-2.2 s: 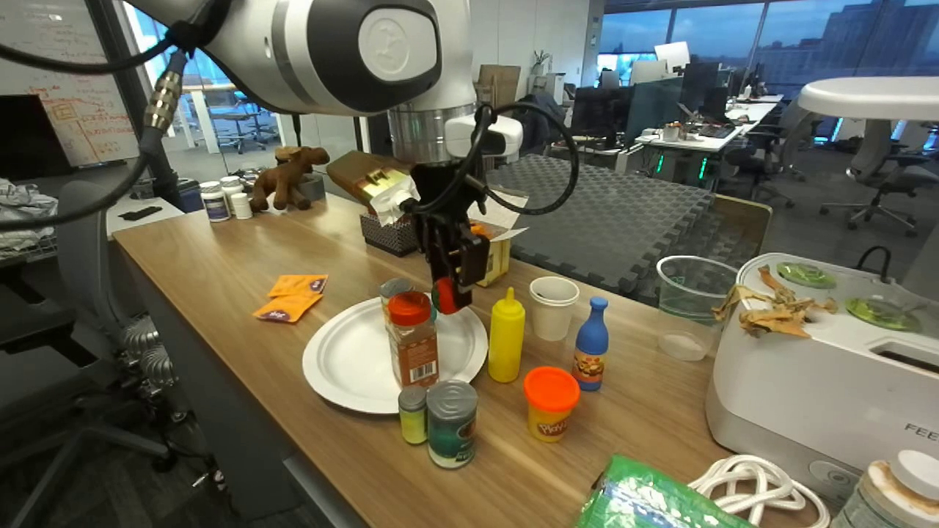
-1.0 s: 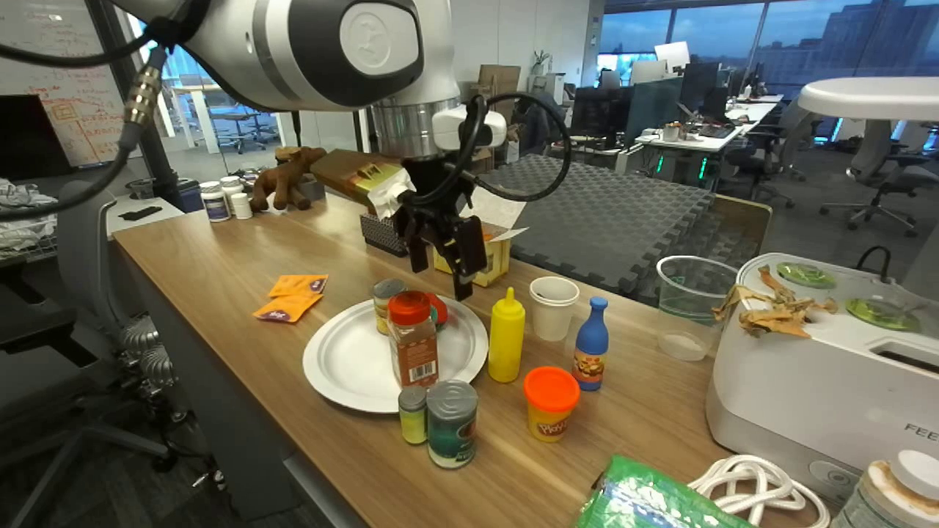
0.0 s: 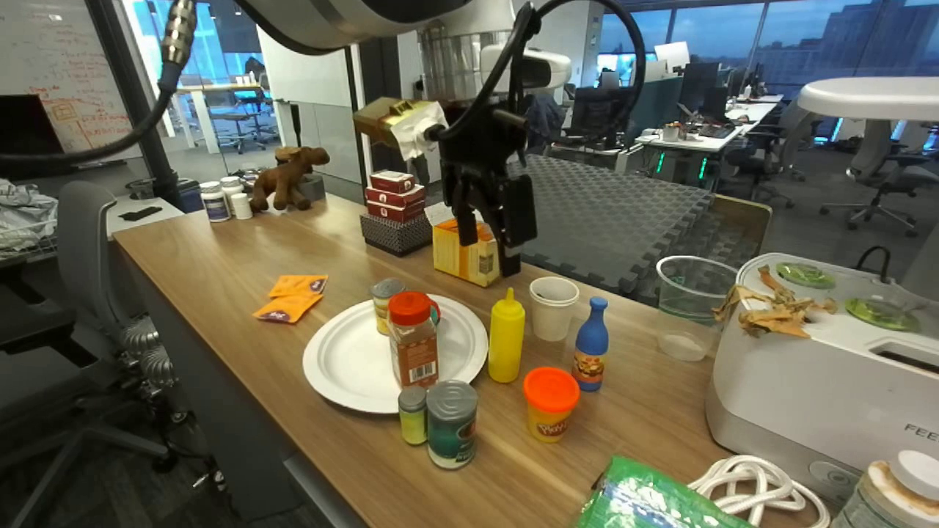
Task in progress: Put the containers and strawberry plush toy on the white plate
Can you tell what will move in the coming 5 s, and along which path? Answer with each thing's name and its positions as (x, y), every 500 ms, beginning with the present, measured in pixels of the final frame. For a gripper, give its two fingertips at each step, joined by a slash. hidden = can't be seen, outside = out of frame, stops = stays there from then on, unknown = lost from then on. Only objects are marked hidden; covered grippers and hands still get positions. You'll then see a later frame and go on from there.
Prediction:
yellow mustard bottle: (506, 339) (506, 339) (506, 339) (506, 339) (506, 339) (503, 313) (499, 287) (486, 253) (433, 218) (390, 214) (377, 241)
gripper: (509, 273)/(470, 246) (522, 289)/(487, 257) (516, 322)/(485, 283) (514, 339)/(484, 299) (518, 335)/(494, 304) (514, 332)/(502, 317) (517, 318)/(506, 305) (496, 257)/(485, 245) (434, 210)/(425, 202) (398, 215)/(391, 207) (379, 243)/(373, 234)

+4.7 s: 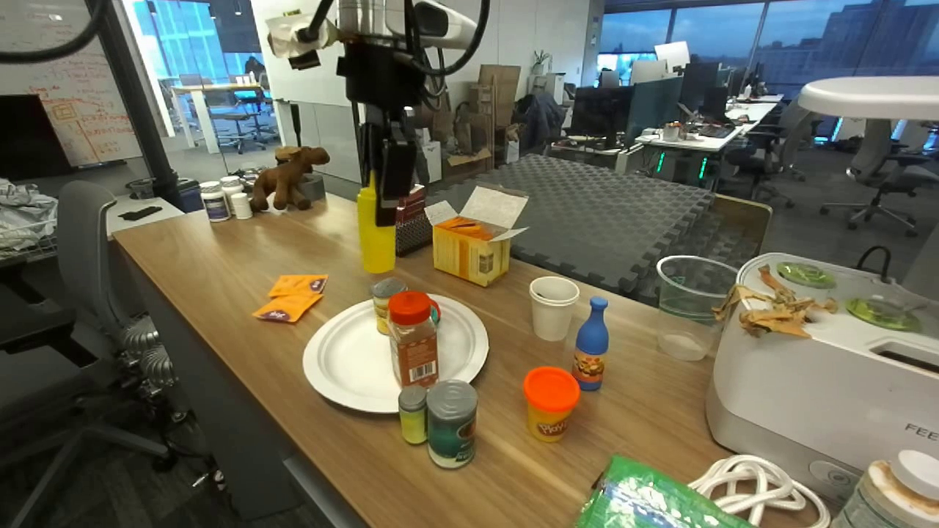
yellow mustard bottle: (377, 224) (377, 256) (376, 275) (378, 274) (389, 271) (385, 276) (373, 288) (375, 311) (379, 320) stops
gripper: (386, 227)/(379, 218) (384, 259)/(377, 249) (386, 278)/(378, 267) (383, 276)/(374, 266) (402, 269)/(393, 260) (390, 275)/(380, 266) (381, 293)/(371, 284) (383, 315)/(373, 306) (397, 322)/(371, 301) (404, 311)/(361, 280) (424, 266)/(378, 243)

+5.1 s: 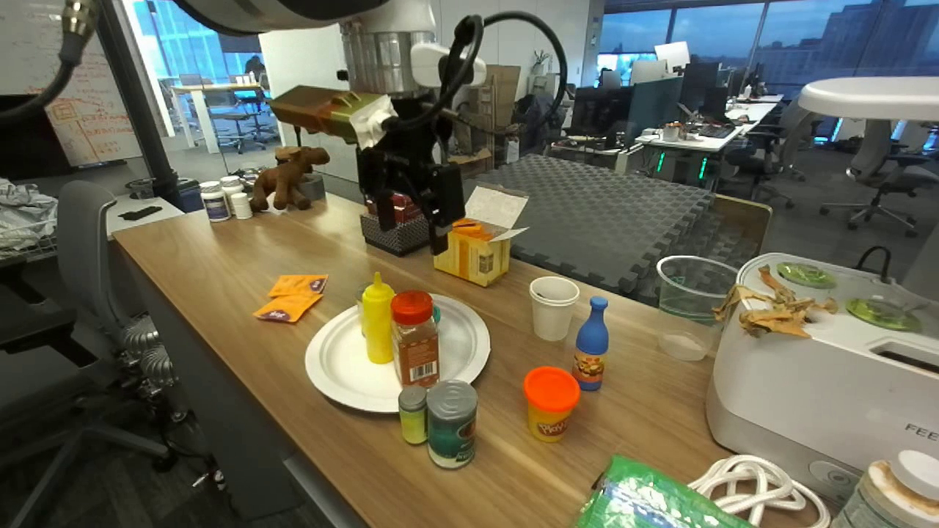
blue toy bottle: (591, 349) (591, 349) (591, 349) (591, 349) (591, 349) (591, 349) (589, 343) (585, 332) (574, 313) (506, 241) (401, 202)
gripper: (437, 252)/(390, 231) (486, 256)/(437, 233) (543, 307)/(491, 274) (581, 298)/(526, 266) (601, 311)/(544, 275) (618, 322)/(564, 285) (604, 321)/(582, 305) (600, 315)/(588, 307) (592, 292)/(582, 284) (521, 207)/(514, 201) (403, 157)/(398, 155)

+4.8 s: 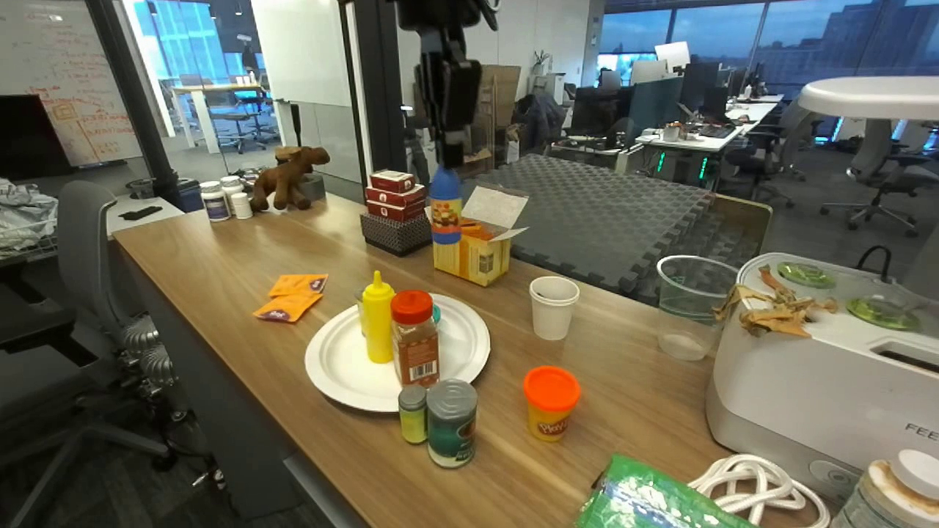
blue toy bottle: (446, 198) (335, 208) (314, 246) (332, 281) (339, 295) (338, 304) (335, 315) (337, 323) (339, 326) stops
gripper: (453, 167)/(448, 164) (338, 172)/(334, 170) (311, 214)/(307, 211) (334, 252)/(328, 247) (339, 266)/(332, 261) (338, 279)/(331, 273) (335, 288)/(327, 282) (338, 294)/(329, 288) (344, 304)/(330, 294) (357, 306)/(320, 281) (378, 285)/(335, 258)

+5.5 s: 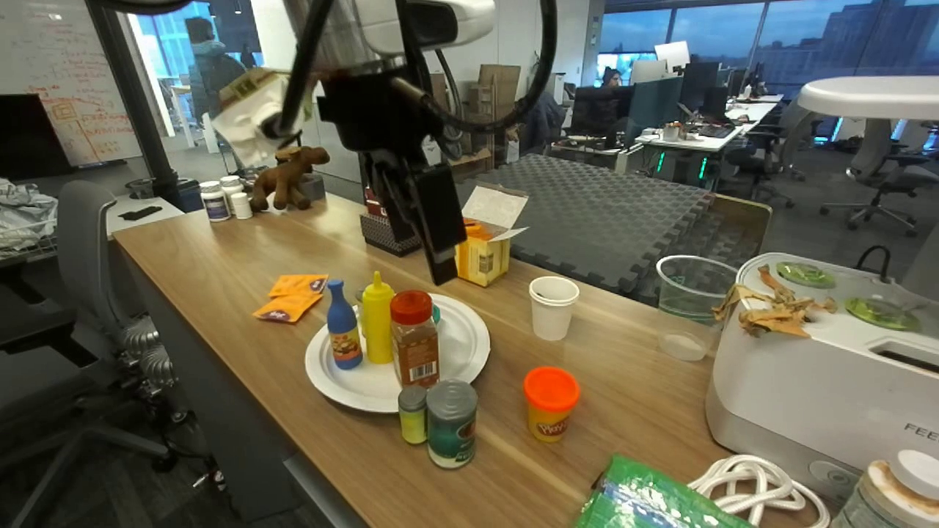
Play-Doh tub with orange lid: (550, 403) (550, 403) (550, 403) (550, 403) (550, 403) (550, 403) (549, 401) (546, 387) (522, 326) (468, 262) (401, 252)
gripper: (445, 279)/(407, 241) (474, 331)/(452, 273) (510, 372)/(486, 307) (557, 382)/(526, 321) (574, 399)/(541, 339) (565, 418)/(536, 356) (560, 423)/(541, 373) (561, 418)/(547, 380) (539, 338)/(527, 308) (480, 248)/(469, 234) (411, 226)/(407, 216)

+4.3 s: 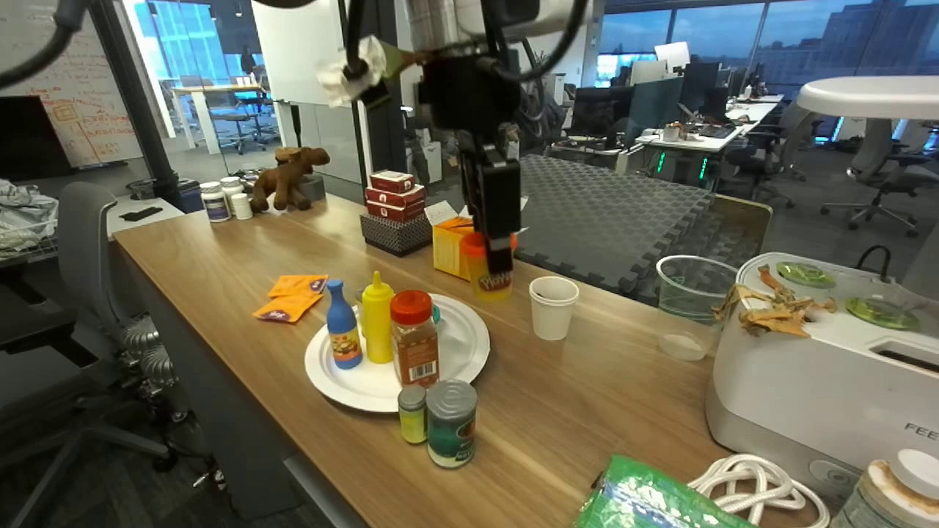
Play-Doh tub with orange lid: (490, 265) (423, 255) (357, 245) (346, 278) (342, 308) (345, 319) (348, 336) (361, 345) (372, 349) (376, 354) (377, 358)
gripper: (501, 271)/(489, 252) (436, 227)/(429, 217) (361, 241)/(360, 229) (349, 287)/(349, 266) (347, 320)/(346, 294) (353, 331)/(347, 303) (356, 349)/(348, 318) (370, 360)/(360, 330) (384, 357)/(373, 329) (390, 360)/(370, 314) (398, 353)/(376, 305)

